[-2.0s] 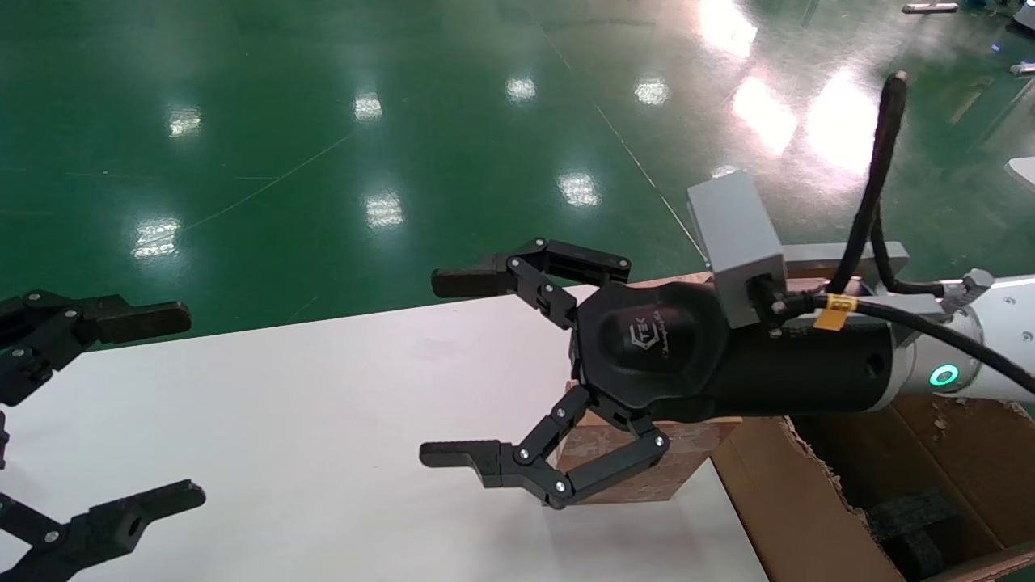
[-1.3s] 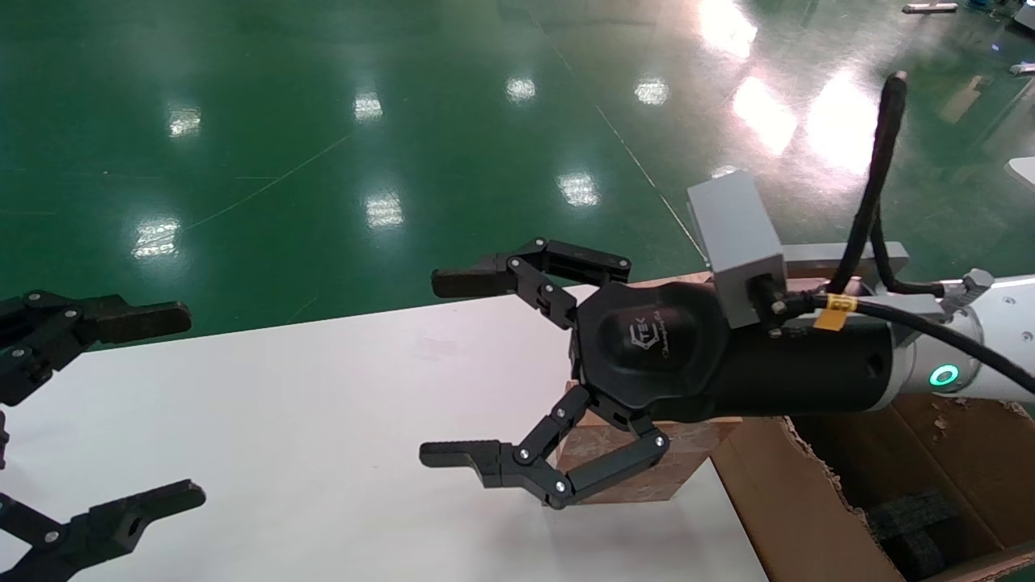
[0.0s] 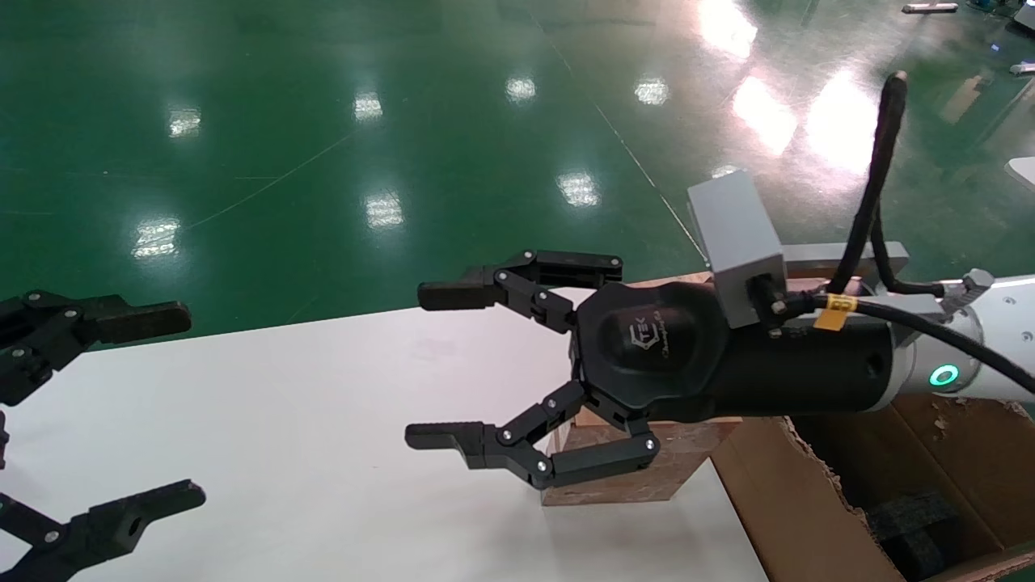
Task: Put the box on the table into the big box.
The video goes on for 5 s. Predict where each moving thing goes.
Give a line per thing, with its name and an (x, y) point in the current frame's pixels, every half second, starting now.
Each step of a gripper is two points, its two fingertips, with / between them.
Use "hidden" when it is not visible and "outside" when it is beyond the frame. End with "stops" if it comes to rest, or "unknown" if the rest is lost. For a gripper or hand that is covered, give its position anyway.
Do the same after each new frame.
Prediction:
robot's left gripper: (87, 487)/(83, 330) (87, 487)/(83, 330) (87, 487)/(83, 330) (87, 487)/(83, 330) (87, 487)/(83, 330) (87, 487)/(83, 330) (91, 482)/(86, 332) (109, 455)/(104, 346) (124, 418)/(121, 372) (127, 399)/(126, 389) (127, 398)/(126, 390)
robot's right gripper: (410, 428)/(417, 321) (408, 424)/(415, 324) (432, 447)/(437, 345) (532, 490)/(532, 384) (586, 501)/(583, 396) (594, 483)/(594, 384) (623, 450)/(628, 364) (644, 425)/(655, 353) (635, 436)/(646, 370) (627, 450)/(636, 382) (630, 452)/(638, 383)

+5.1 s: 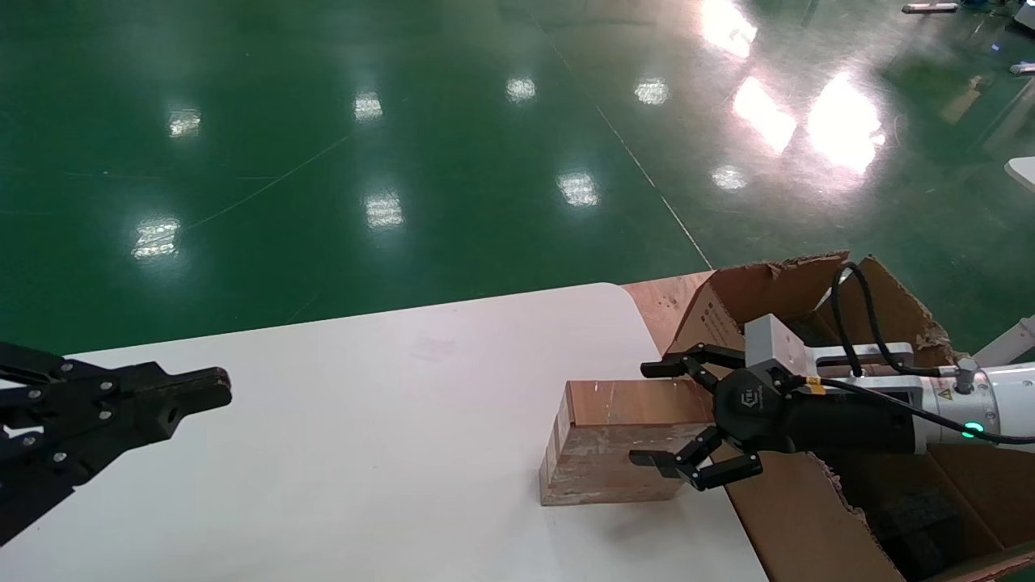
small taped cardboard box: (632, 440) (632, 440) (635, 444) (644, 418) (657, 370) (855, 331) (967, 339) (972, 321) (967, 320) (962, 326) (958, 333)
robot's left gripper: (127, 398)/(126, 390) (126, 403)/(125, 384) (126, 398)/(126, 389) (127, 397)/(126, 390) (126, 397)/(126, 390) (126, 397)/(126, 390) (126, 397)/(126, 389) (125, 411)/(123, 377) (114, 447)/(108, 351) (94, 478)/(88, 333) (87, 486)/(82, 329)
robot's right gripper: (631, 452)/(638, 383) (630, 450)/(638, 382) (626, 444)/(633, 388) (620, 433)/(624, 400) (652, 334)/(659, 303) (871, 259)/(888, 226) (980, 309)/(1005, 281) (1015, 258)/outside (1031, 266)/outside outside outside

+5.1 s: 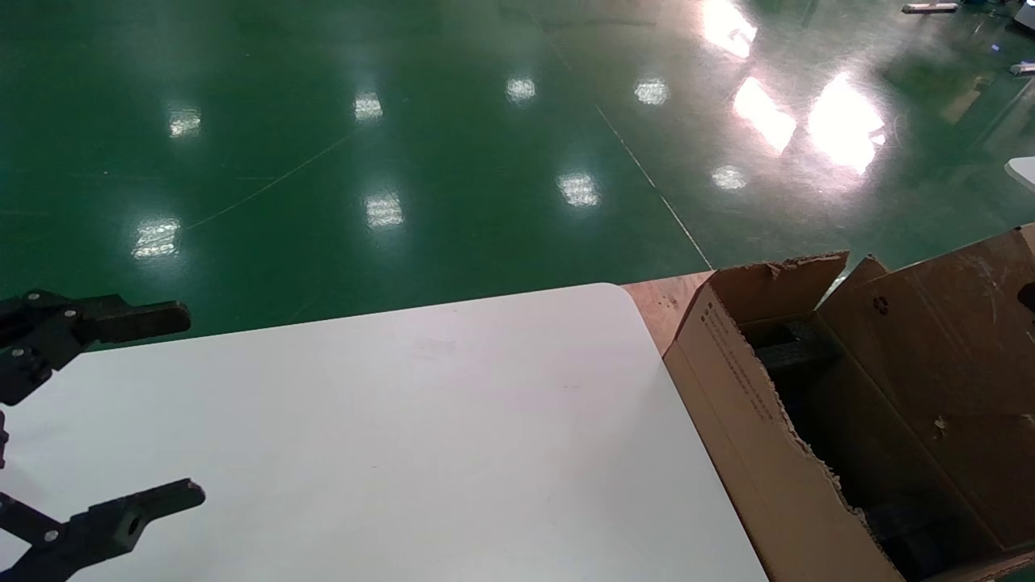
small taped cardboard box: (957, 335) (967, 344) (957, 372) (954, 375) (950, 378) (945, 378) (943, 380) (932, 399) (892, 427) (851, 448) (851, 448)
robot's right gripper: outside outside (1031, 330)/outside (1015, 335)/outside (1000, 331)/(1032, 329) (980, 318)/(1011, 316) (979, 328)/(1010, 327) (982, 333)/(1014, 332) (978, 334)/(1024, 332) (941, 301)/(1007, 290) (848, 241)/(914, 204)

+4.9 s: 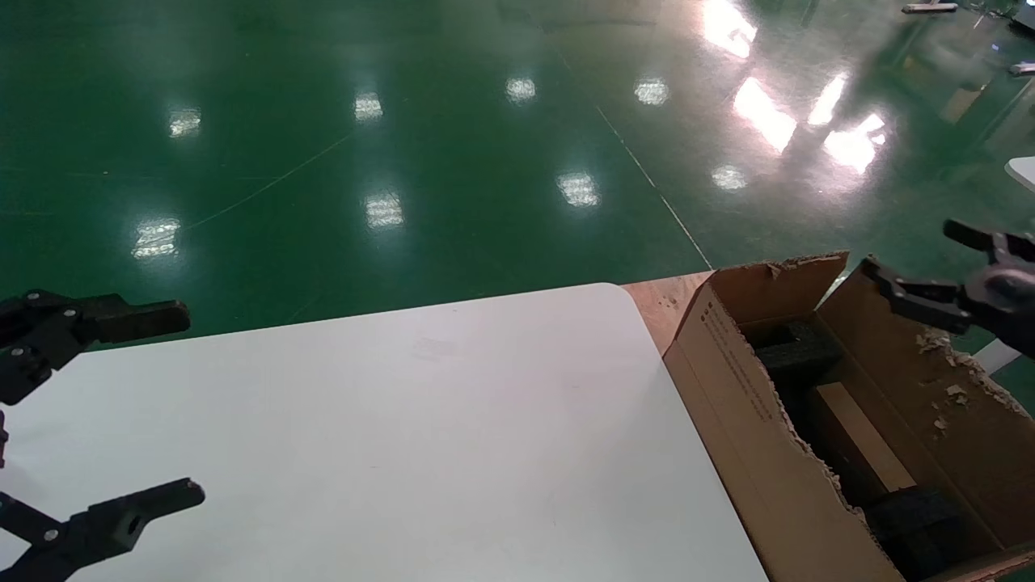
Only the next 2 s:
robot's right gripper: (870, 252)/(936, 221) (789, 218)/(848, 168) (753, 191)/(809, 131) (620, 187)/(659, 104) (484, 265)/(505, 158)

